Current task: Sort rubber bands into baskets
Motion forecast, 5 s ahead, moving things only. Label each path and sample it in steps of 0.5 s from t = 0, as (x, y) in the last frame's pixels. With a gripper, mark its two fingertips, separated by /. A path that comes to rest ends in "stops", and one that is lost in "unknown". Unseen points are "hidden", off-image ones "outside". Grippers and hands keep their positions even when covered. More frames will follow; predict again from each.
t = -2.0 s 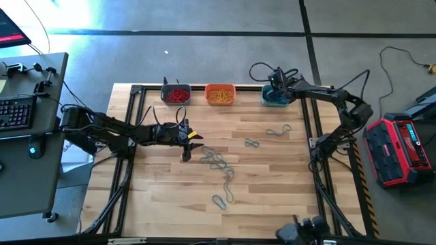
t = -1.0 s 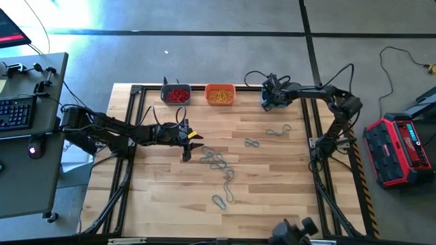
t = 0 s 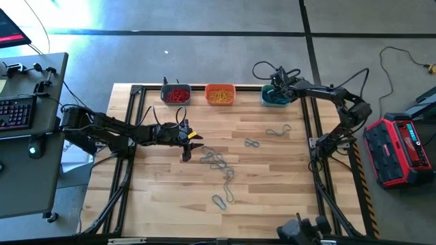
long teal rubber band: (208, 155) (208, 155) (208, 155) (208, 155) (208, 154) (207, 154) (208, 152) (212, 150) (215, 150) (218, 149) (248, 118)
robot's left gripper: (203, 139)/(204, 145) (203, 139)/(204, 145) (197, 148)/(197, 153) (201, 148)/(201, 154) (203, 148)/(202, 153) (205, 152)/(205, 153) (206, 143)/(206, 143) (213, 143)/(213, 143) (215, 142)/(216, 143) (213, 136)/(214, 142) (208, 137)/(209, 144)
robot's right gripper: (285, 89)/(285, 89) (283, 93)/(283, 93) (277, 95)/(277, 95) (258, 111)/(259, 111) (246, 125)/(248, 121) (240, 138)/(241, 133) (224, 148)/(225, 142) (214, 151)/(215, 143) (211, 148)/(211, 143) (212, 146)/(212, 146) (242, 111)/(242, 111)

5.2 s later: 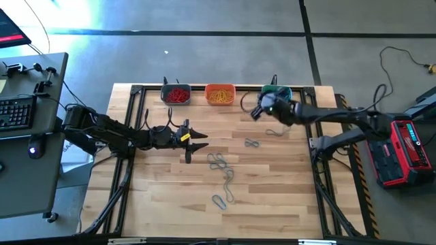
long teal rubber band: (264, 103) (270, 95) (271, 97) (273, 98) (274, 97) hidden (275, 97) stops
robot's right gripper: (258, 97)/(258, 97) (279, 79)/(279, 79) (273, 85)/(273, 84) (271, 96)/(276, 95) (273, 94)/(279, 93) (271, 95)/(276, 93) (255, 128)/(257, 124) (251, 146)/(253, 142) (252, 145)/(253, 143) (255, 136)/(255, 136) (271, 107)/(271, 107)

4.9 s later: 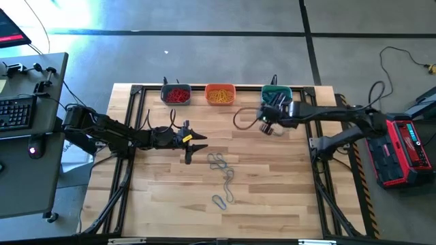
long teal rubber band: (219, 163) (219, 163) (219, 163) (219, 163) (219, 163) (219, 163) (219, 163) (222, 162) (240, 141) hidden (268, 95)
robot's right gripper: (269, 111)/(269, 111) (272, 90)/(272, 90) (271, 96)/(271, 96) (267, 99)/(272, 95) (246, 129)/(250, 122) (228, 163)/(231, 156) (228, 167)/(230, 162) (230, 165)/(230, 164) (244, 126)/(244, 126) (269, 88)/(269, 88) (277, 82)/(277, 82)

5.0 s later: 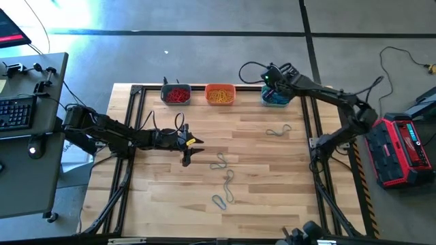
bent teal rubber band: (219, 161) (219, 161) (219, 161) (219, 161) (219, 161) (219, 161) (219, 161) (219, 161) (219, 159) (222, 150) (225, 142)
robot's left gripper: (204, 143)/(204, 150) (204, 143)/(204, 149) (204, 143)/(204, 149) (206, 144)/(206, 150) (210, 148)/(210, 155) (214, 151)/(213, 158) (219, 151)/(217, 159) (219, 152)/(218, 158) (220, 150)/(220, 151) (223, 137)/(223, 137) (222, 133)/(222, 133)
robot's right gripper: (277, 82)/(277, 82) (273, 88)/(273, 88) (270, 96)/(271, 94) (266, 96)/(271, 90) (255, 102)/(257, 100) (240, 119)/(240, 119) (232, 132)/(232, 132) (232, 134)/(232, 134) (233, 138)/(233, 138) (233, 147)/(235, 142) (230, 146)/(233, 140)

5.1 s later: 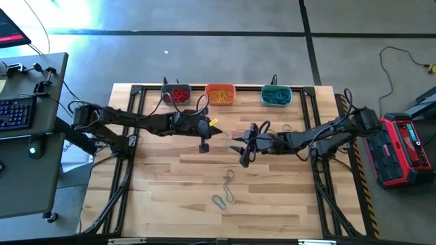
bent teal rubber band: (225, 140) (227, 143) (231, 139) (237, 129) (242, 120) (270, 97) (271, 97) hidden hidden hidden hidden
robot's left gripper: (222, 132)/(222, 132) (224, 133)/(224, 133) (226, 138)/(226, 138) (226, 140)/(226, 141) (225, 131)/(225, 138) (221, 133)/(221, 140) stops
robot's right gripper: (230, 146)/(232, 139) (228, 144)/(231, 137) (229, 138)/(230, 135) (230, 135)/(230, 135) (246, 116)/(246, 116) (273, 87)/(273, 87) (275, 85)/(275, 85) (273, 93)/(273, 92) (276, 96)/(280, 94) (268, 93)/(269, 93) (274, 98)/(274, 98)

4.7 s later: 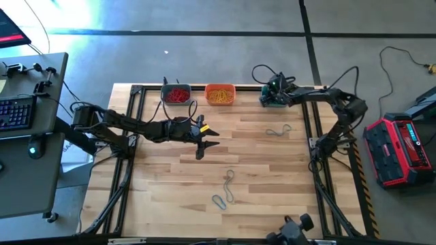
short teal rubber band loop: (219, 202) (219, 202) (219, 202) (219, 202) (219, 202) (219, 202) (219, 202) (219, 202) (219, 202) (220, 200) (224, 188)
robot's left gripper: (219, 135)/(220, 143) (219, 135)/(220, 143) (218, 136)/(219, 143) (215, 142)/(215, 149) (212, 159)/(210, 167) (205, 181)/(202, 188) (209, 189)/(206, 196) (214, 192)/(211, 199) (215, 194)/(212, 202) (217, 194)/(215, 200) (221, 185)/(221, 185)
robot's right gripper: (270, 95)/(270, 95) (275, 95)/(275, 95) (273, 92)/(273, 92) (271, 92)/(271, 92) (258, 100)/(258, 100) (252, 111)/(252, 111) (250, 117)/(250, 117) (249, 117)/(249, 117) (249, 117)/(249, 117) (249, 117)/(249, 117) (247, 124)/(247, 124)

